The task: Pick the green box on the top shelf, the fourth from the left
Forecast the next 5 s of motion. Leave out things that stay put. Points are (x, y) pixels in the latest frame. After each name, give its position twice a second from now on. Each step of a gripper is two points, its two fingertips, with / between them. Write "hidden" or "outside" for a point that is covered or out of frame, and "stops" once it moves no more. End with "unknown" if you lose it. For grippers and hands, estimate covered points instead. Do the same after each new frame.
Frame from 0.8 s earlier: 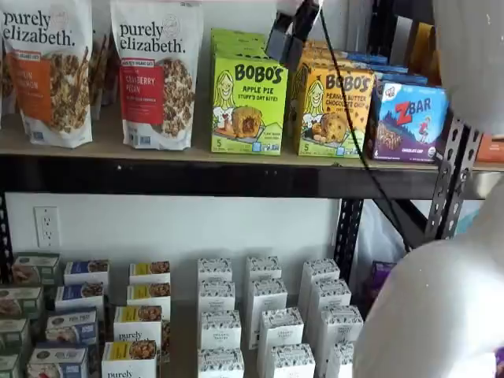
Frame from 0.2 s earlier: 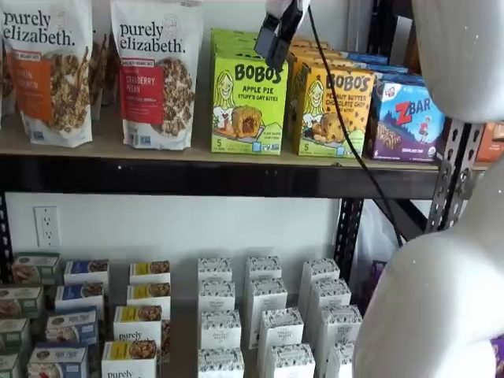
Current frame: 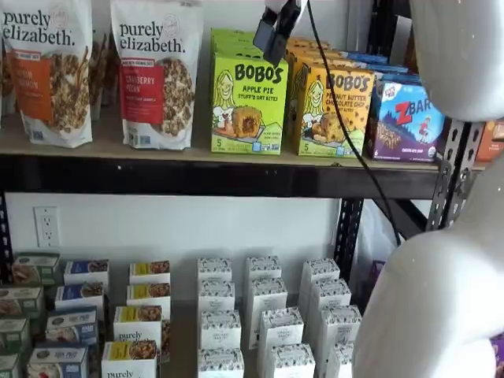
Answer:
robot gripper: (271, 62)/(259, 47) (267, 61)/(257, 42) (269, 68)/(259, 50) (270, 74)/(260, 55) (271, 80)/(261, 61) (271, 85)/(261, 65) (270, 88)/(261, 69) (269, 89)/(261, 70) (269, 88)/(262, 72) (268, 87)/(262, 76) (266, 87)/(262, 78)

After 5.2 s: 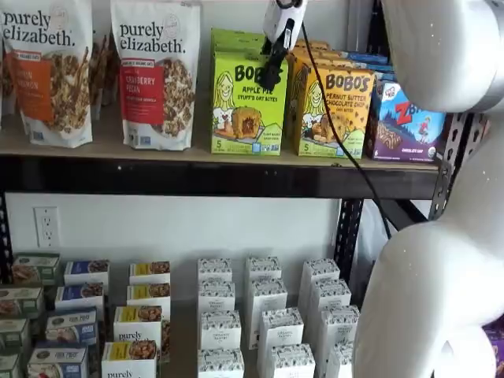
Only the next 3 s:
green Bobo's apple pie box: (249, 103) (248, 102) (249, 100) (248, 98) (250, 98) (259, 104) (271, 121)
robot gripper: (266, 87)/(262, 79) (266, 87)/(262, 78) (267, 84)/(264, 75) (268, 80)/(264, 72) (270, 78)/(266, 70) (279, 85)/(275, 75) (292, 102)/(287, 91)

